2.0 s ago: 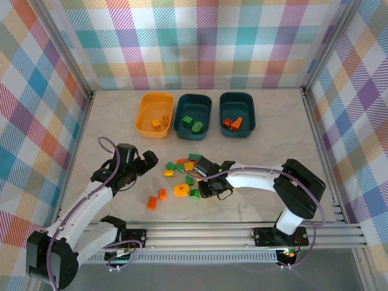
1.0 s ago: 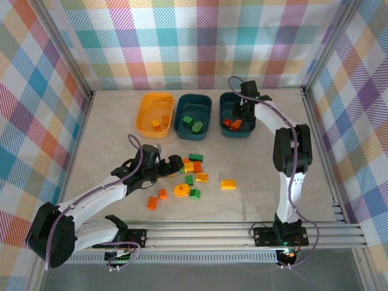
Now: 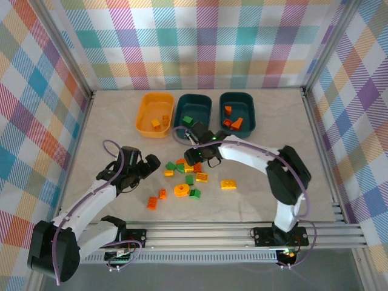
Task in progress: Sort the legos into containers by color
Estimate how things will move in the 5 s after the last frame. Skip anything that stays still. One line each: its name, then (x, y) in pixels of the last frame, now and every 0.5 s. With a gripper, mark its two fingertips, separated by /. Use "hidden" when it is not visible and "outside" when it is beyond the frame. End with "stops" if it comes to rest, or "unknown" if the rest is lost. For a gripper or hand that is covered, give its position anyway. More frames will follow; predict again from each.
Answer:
long dark green brick: hidden hidden hidden (203, 151) hidden hidden hidden hidden (199, 117) stops
robot's left gripper: (140, 176)/(156, 163) (137, 180)/(153, 166) (137, 182)/(152, 168) (137, 182)/(152, 168) (137, 182)/(153, 169) (146, 180)/(161, 170) (141, 187)/(158, 181) (136, 191)/(155, 182) (135, 179)/(149, 163) (138, 181)/(151, 166) (138, 183)/(151, 168)
robot's right gripper: (191, 158)/(202, 153) (193, 155)/(203, 147) (195, 152)/(206, 146) (196, 151)/(207, 143) (196, 156)/(200, 153) (192, 125)/(195, 123) (191, 117)/(202, 113) (182, 155)/(195, 147) (179, 200)/(186, 182) (178, 199)/(181, 182) (174, 192)/(176, 184)

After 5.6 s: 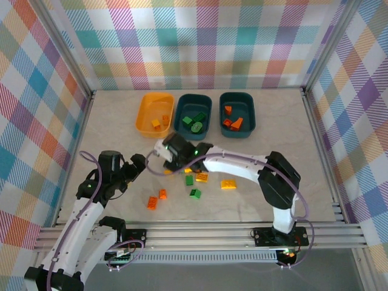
long yellow brick: (229, 184) (229, 184) (229, 184) (229, 184) (229, 184) hidden (232, 178) (232, 178) (214, 158) hidden hidden
robot's left gripper: (130, 178)/(144, 162) (134, 178)/(148, 162) (135, 178)/(149, 163) (139, 176)/(152, 162) (165, 181)/(183, 176) (161, 176)/(180, 171) (158, 177)/(178, 171) (158, 177)/(177, 171) (131, 178)/(144, 162) (139, 184)/(151, 168) (140, 184)/(152, 168)
robot's right gripper: (168, 163)/(172, 155) (157, 112)/(163, 108) (152, 122)/(161, 116) (170, 127)/(182, 121) (222, 175)/(240, 171) (228, 192)/(247, 189) (228, 172)/(246, 170) (229, 172)/(234, 171) (195, 139)/(200, 138) (161, 117)/(165, 116) (157, 121)/(163, 119)

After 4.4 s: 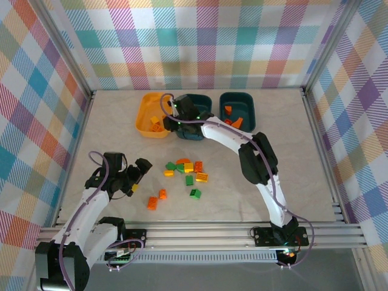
small yellow brick: (169, 173) (169, 173) (169, 173) (169, 173) hidden hidden hidden hidden hidden (166, 126) (166, 126)
robot's left gripper: (138, 184)/(150, 168) (140, 184)/(152, 168) (141, 178)/(154, 163) (155, 173)/(174, 169) (160, 173)/(175, 172) (164, 174)/(173, 173) (164, 153)/(173, 152) (148, 130)/(156, 127) (153, 122)/(161, 118) (145, 128)/(162, 117) (139, 172)/(154, 158)
robot's right gripper: (167, 122)/(171, 121) (157, 120)/(162, 119) (157, 120)/(167, 117) (197, 139)/(210, 136) (215, 153)/(229, 151) (218, 154)/(232, 152) (220, 155)/(233, 154) (219, 155)/(232, 154) (212, 151)/(224, 150) (199, 155)/(213, 152) (185, 167)/(198, 163)

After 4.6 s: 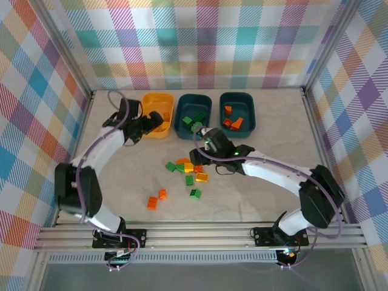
curved green brick: (180, 168) hidden hidden hidden hidden (172, 170) stops
robot's left gripper: (143, 134)/(159, 122) (140, 171)/(154, 157) (141, 170)/(155, 157) (141, 169)/(155, 156) (140, 171)/(155, 157) (138, 170)/(153, 156) (131, 180)/(145, 164) (133, 181)/(148, 166) (135, 179)/(149, 163) (147, 162)/(162, 149) (160, 122)/(173, 115)
robot's right gripper: (193, 156)/(206, 152) (186, 167)/(198, 163) (181, 166)/(194, 161) (177, 172)/(188, 166) (182, 172)/(189, 167) (180, 163)/(185, 159) (157, 125)/(162, 122) (161, 120)/(168, 117) (171, 129)/(180, 125) (206, 158)/(220, 152) (244, 119)/(259, 121)

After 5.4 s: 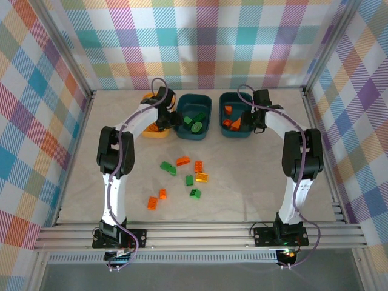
small orange brick: (228, 110) (221, 111) (219, 113) stops
round yellow piece: (154, 127) (158, 134) (157, 136) (157, 138) (157, 138) (157, 137) (157, 137) stops
yellow container: (156, 115) (155, 122) (156, 123) (156, 124) (156, 124) (156, 124) (157, 123) (157, 122) stops
dark teal container: (237, 115) (230, 116) (229, 118) stops
robot's left gripper: (167, 127)/(180, 124) (175, 131)/(186, 128) (177, 135)/(188, 134) (171, 125)/(187, 123) (134, 139)/(149, 131) (134, 141)/(143, 136) (138, 130)/(143, 128) (140, 126)/(144, 124) (138, 127)/(150, 122) (127, 133)/(142, 122) (123, 162)/(137, 147)
robot's right gripper: (245, 121)/(256, 122) (246, 125)/(248, 125) (246, 128)/(247, 128) (243, 128)/(245, 128) (230, 127)/(243, 128) (196, 175)/(212, 170) (196, 180)/(211, 174) (193, 180)/(207, 175) (195, 177)/(205, 174) (192, 169)/(203, 166) (163, 138)/(172, 134)

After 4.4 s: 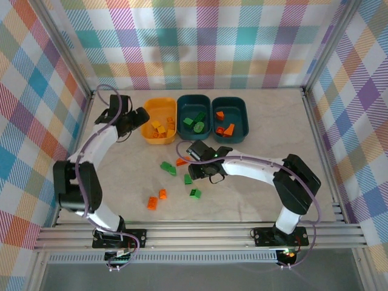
bright green brick: (195, 194) (195, 194) (195, 194) (195, 194) hidden hidden hidden hidden hidden (192, 113) (192, 113)
robot's left gripper: (128, 127)/(144, 117) (123, 158)/(138, 144) (127, 176)/(141, 161) (133, 176)/(146, 161) (151, 173)/(165, 161) (152, 172)/(166, 160) (151, 173)/(165, 161) (138, 174)/(152, 160) (142, 182)/(156, 167) (141, 175)/(155, 161) (139, 181)/(152, 166)
robot's right gripper: (194, 173)/(204, 169) (167, 143)/(177, 139) (159, 121)/(171, 118) (165, 135)/(179, 129) (185, 196)/(197, 183) (191, 201)/(201, 190) (195, 196)/(199, 191) (186, 153)/(191, 149) (189, 119)/(198, 116) (180, 138)/(193, 131) (166, 175)/(177, 166)

